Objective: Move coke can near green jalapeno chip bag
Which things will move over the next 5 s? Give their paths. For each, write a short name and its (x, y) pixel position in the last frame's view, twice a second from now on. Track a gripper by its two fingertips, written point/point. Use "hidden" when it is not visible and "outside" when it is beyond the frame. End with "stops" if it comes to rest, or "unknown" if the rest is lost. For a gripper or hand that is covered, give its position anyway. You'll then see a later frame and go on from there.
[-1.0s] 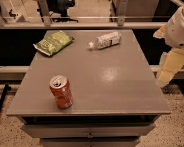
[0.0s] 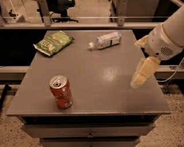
red coke can: (62, 92) (62, 92) (62, 92) (62, 92) (62, 92) (62, 92) (62, 92) (61, 90) (71, 84) (84, 79) (98, 73)
white robot gripper with yellow fingers: (133, 86)/(135, 44) (113, 90)/(117, 51) (97, 96)/(101, 56) (83, 104)/(88, 60) (72, 109)/(80, 65) (64, 110)/(74, 66) (56, 107)/(66, 69) (53, 99)/(63, 75) (64, 91)/(72, 72) (77, 86)/(86, 67) (91, 81)/(100, 62)

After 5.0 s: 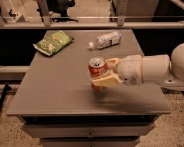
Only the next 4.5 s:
red coke can: (98, 73) (93, 58) (89, 42) (83, 41) (77, 40) (72, 39) (71, 39) (69, 39) stops
white robot gripper with yellow fingers: (91, 81)/(100, 62) (87, 65)/(95, 48) (83, 49)/(90, 33) (77, 46)/(84, 32) (71, 44)/(78, 32) (67, 43)/(74, 31) (65, 45)/(74, 29) (62, 46)/(73, 28) (64, 50)/(77, 26) (80, 49)/(93, 20)

